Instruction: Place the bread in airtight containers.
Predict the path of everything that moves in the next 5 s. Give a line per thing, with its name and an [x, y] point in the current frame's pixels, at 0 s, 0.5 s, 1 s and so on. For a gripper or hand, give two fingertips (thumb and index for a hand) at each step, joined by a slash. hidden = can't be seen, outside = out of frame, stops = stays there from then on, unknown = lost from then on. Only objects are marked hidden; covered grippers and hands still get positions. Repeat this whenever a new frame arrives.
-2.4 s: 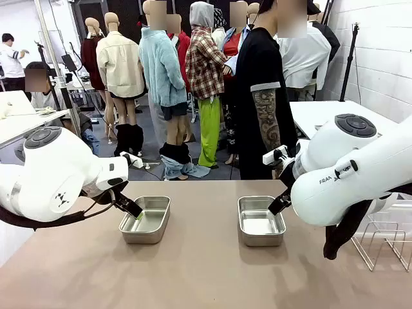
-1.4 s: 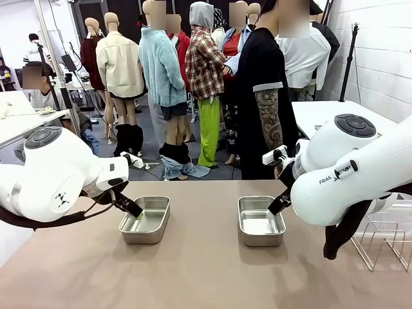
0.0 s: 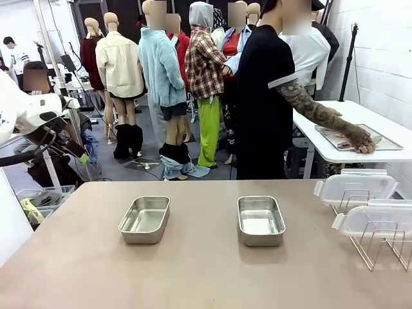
flat metal tray: [358, 137] [348, 129] [312, 124] [255, 139] [216, 147] [203, 151] [202, 153] [202, 154] [203, 153] [206, 153] [207, 153]
metal tongs: [359, 142] [343, 134] [294, 126] [225, 136] [188, 144] [180, 148] [179, 149] [179, 149] [181, 149] stops
golden croissant: [341, 133] hidden [310, 117] [254, 132] [218, 142] [208, 147] [207, 148] [207, 149] [210, 149] stops
golden croissant: hidden hidden [319, 115] [272, 130] [240, 140] [232, 145] [231, 146] [232, 147] [234, 147] stops
hand on the left: [373, 142]/[373, 151] [356, 133]/[355, 142] [299, 120]/[297, 135] [219, 131]/[213, 145] [175, 137]/[167, 150] [163, 140]/[156, 153] [161, 141]/[154, 154] [162, 141]/[155, 154] [165, 142]/[157, 153] stops
hand on the right: [341, 114]/[335, 120] [339, 106]/[336, 116] [334, 98]/[332, 109] [295, 119]/[294, 130] [264, 132]/[265, 144] [254, 137]/[256, 150] [253, 137]/[255, 151] [254, 138]/[256, 152] stops
robot's left gripper: [85, 161]/[65, 153] [86, 160]/[66, 152] [86, 160]/[65, 152] [86, 160]/[65, 152] [86, 160]/[65, 152] [86, 160]/[65, 152] [86, 160]/[65, 152] [87, 159]/[67, 152] [116, 166]/[92, 162] [127, 181]/[101, 182] [134, 200]/[108, 202]
robot's right gripper: outside outside outside outside outside outside outside outside [377, 112]/[339, 119] [315, 149]/[284, 150] [304, 170]/[274, 168]

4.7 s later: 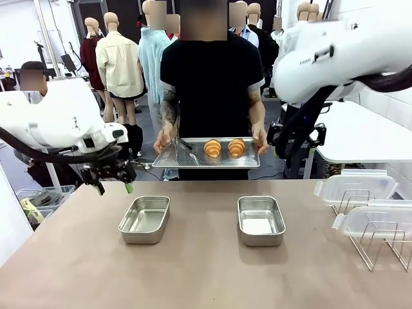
rectangular steel container: [145, 220] [145, 220] [145, 220] [145, 220] [145, 220] [145, 220] [145, 219] [145, 219] [145, 217] [148, 208] [148, 197]
rectangular steel container: [261, 221] [261, 221] [261, 221] [261, 221] [261, 221] [261, 221] [261, 221] [260, 220] [260, 218] [264, 211] [271, 200]
robot's left gripper: [131, 194]/[105, 195] [135, 200]/[108, 202] [135, 208]/[109, 210] [141, 218]/[116, 219] [142, 221]/[117, 221] [140, 220]/[126, 220] [134, 221]/[131, 221] [133, 220]/[132, 220] [133, 220]/[132, 220] [134, 219]/[133, 219] [136, 197]/[136, 197]
robot's right gripper: [306, 159]/[276, 157] [305, 167]/[275, 165] [297, 188]/[268, 187] [291, 213]/[263, 212] [288, 209]/[262, 208] [281, 211]/[268, 211] [275, 212]/[274, 212] [276, 212]/[274, 212] [275, 212]/[273, 212] [275, 212]/[274, 212] [285, 193]/[284, 193]

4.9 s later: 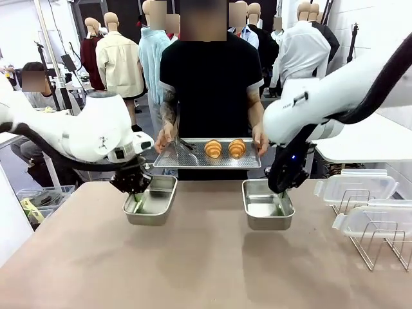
rectangular steel container: [151, 200] [142, 191] stops
rectangular steel container: [268, 205] [278, 189] stops
flat metal tray: [208, 153] [207, 152] [207, 153] [208, 157] [207, 159] [207, 160] [212, 159] [221, 158] [228, 158] [230, 157] [220, 151]
metal tongs: [183, 149] [183, 148] [182, 148] [187, 147] [198, 139] [202, 138] [211, 138] [234, 138] [253, 152] [233, 137] [190, 132]
golden croissant: [213, 149] [212, 148] [211, 149] [211, 152] [210, 154] [209, 154] [221, 150] [254, 154] [277, 182] [276, 189] [276, 189]
golden croissant: [237, 148] [235, 147] [235, 147] [235, 150] [234, 152] [234, 153] [238, 151] [246, 150] [250, 149] [253, 149] [246, 144]
hand on the left: [169, 141]/[160, 153] [169, 140]/[159, 152] [175, 141]/[164, 149] [188, 140]/[176, 144] [197, 132]/[187, 138] [200, 130]/[191, 135] [206, 126]/[197, 132] [227, 123]/[215, 131] [248, 134]/[235, 144] [227, 125]/[215, 135] [186, 128]/[178, 139]
hand on the right: [257, 143]/[261, 154] [256, 145]/[259, 154] [256, 149]/[260, 154] [256, 152]/[261, 156] [256, 154]/[260, 158] [256, 155]/[260, 159] [258, 153]/[263, 157] [265, 150]/[270, 153] [271, 149]/[276, 152] [274, 148]/[279, 150] [267, 145]/[272, 147]
robot's left gripper: [139, 201]/[139, 201] [132, 185]/[131, 185] [131, 190]/[130, 190] stops
robot's right gripper: [282, 197]/[281, 197] [297, 179]/[296, 179] stops

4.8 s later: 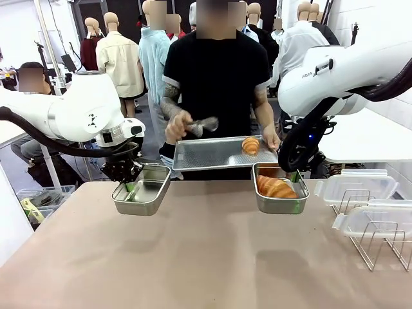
rectangular steel container: [280, 188] [280, 188] [280, 188] [277, 193] [274, 199] [271, 203] [268, 206] stops
flat metal tray: [225, 153] [212, 148] [209, 148] [210, 149] [212, 149] [212, 149] [211, 150] stops
metal tongs: [196, 126] [180, 142] [178, 142] [181, 143] [183, 143] stops
golden croissant: [276, 189] [276, 189] [276, 189] [274, 194] [271, 200] [269, 205] [266, 207] stops
golden croissant: [250, 146] [238, 142] [235, 143] [236, 143] [238, 143] [239, 143] [238, 144] stops
hand on the left: [191, 124]/[183, 136] [180, 134]/[171, 143] [176, 133]/[167, 142] [180, 134]/[170, 143] [183, 136]/[173, 144] stops
hand on the right: [272, 147]/[277, 149] [259, 142]/[263, 145] [255, 144]/[259, 147] [257, 144]/[261, 148] [258, 144]/[263, 148] [259, 145]/[264, 148] [258, 145]/[262, 149] [257, 146]/[261, 149] stops
robot's right gripper: [295, 181]/[294, 181] [295, 181]/[294, 181] [295, 181]/[294, 181] [295, 181]/[294, 181] [293, 184]/[292, 183] [283, 197]/[282, 197] [281, 199]/[275, 199] [286, 193]/[267, 192] [293, 184]/[267, 184] [340, 162]/[310, 169] [375, 151]/[352, 165]

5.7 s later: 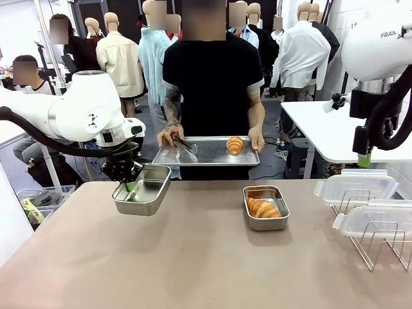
flat metal tray: [207, 151] [203, 153] [202, 154] [209, 151] [212, 151] [214, 152] [215, 154] [217, 153] [209, 148] [203, 147] [199, 145]
metal tongs: [183, 147] [205, 128] [217, 133] [175, 122] [161, 144] [157, 150] [155, 152] [173, 136] [180, 142] [177, 144] [174, 143]
golden croissant: [234, 145] [230, 147] [230, 147] [179, 135] [159, 167] [151, 182] [147, 191] stops
hand on the left: [183, 138]/[173, 145] [199, 122]/[191, 127] [212, 122]/[204, 130] [176, 112]/[165, 116] [167, 133]/[151, 131] [164, 137]/[149, 134] [163, 137]/[149, 133] [173, 129]/[162, 134] [178, 134]/[168, 142] [175, 135]/[165, 144] [173, 134]/[162, 141]
hand on the right: [256, 148]/[259, 152] [251, 149]/[256, 152] [250, 149]/[254, 153] [256, 147]/[261, 150] [259, 146]/[263, 149] [260, 146]/[265, 149] [261, 146]/[266, 149] [263, 146]/[268, 148] [257, 141]/[262, 144] [250, 141]/[256, 145] [248, 142]/[253, 145]

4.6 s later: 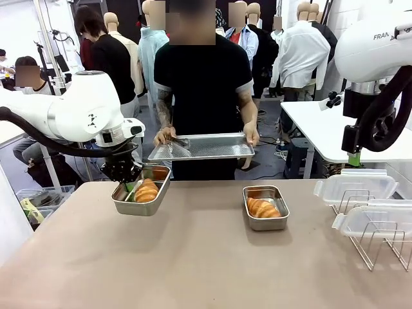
rectangular steel container: [142, 191] [142, 191] [130, 206] [121, 219] stops
flat metal tray: [202, 147] [199, 145] [205, 146] [210, 147] [211, 147] [211, 147] [210, 147] [209, 147] [217, 145] [253, 137] [305, 127]
metal tongs: [176, 144] [174, 142] [179, 144] [184, 145] [184, 145] [184, 145] [183, 144] [183, 144] [188, 142] [231, 136] [297, 130]
golden croissant: [146, 192] [146, 192] [134, 208] [125, 220] stops
hand on the left: [174, 135]/[164, 144] [173, 134]/[161, 141] [178, 134]/[167, 141] [183, 135]/[171, 141] [184, 135]/[172, 141] [184, 133]/[170, 140] [183, 131]/[168, 138] [177, 131]/[165, 140] [176, 131]/[168, 142] [218, 128]/[215, 141] [289, 123]/[290, 138]
hand on the right: [249, 142]/[254, 145] [248, 142]/[252, 145] [253, 143]/[258, 147] [258, 144]/[262, 148] [259, 144]/[264, 148] [260, 144]/[264, 148] [259, 144]/[263, 148] [257, 144]/[262, 148] [263, 140]/[267, 143] [282, 128]/[283, 131] [307, 113]/[303, 118]
robot's left gripper: [131, 190]/[130, 190] [131, 190]/[130, 190] [114, 202]/[113, 202] [111, 221]/[110, 221] [116, 216]/[106, 216] [114, 196]/[92, 196] [85, 174]/[57, 173] [66, 176]/[37, 177] stops

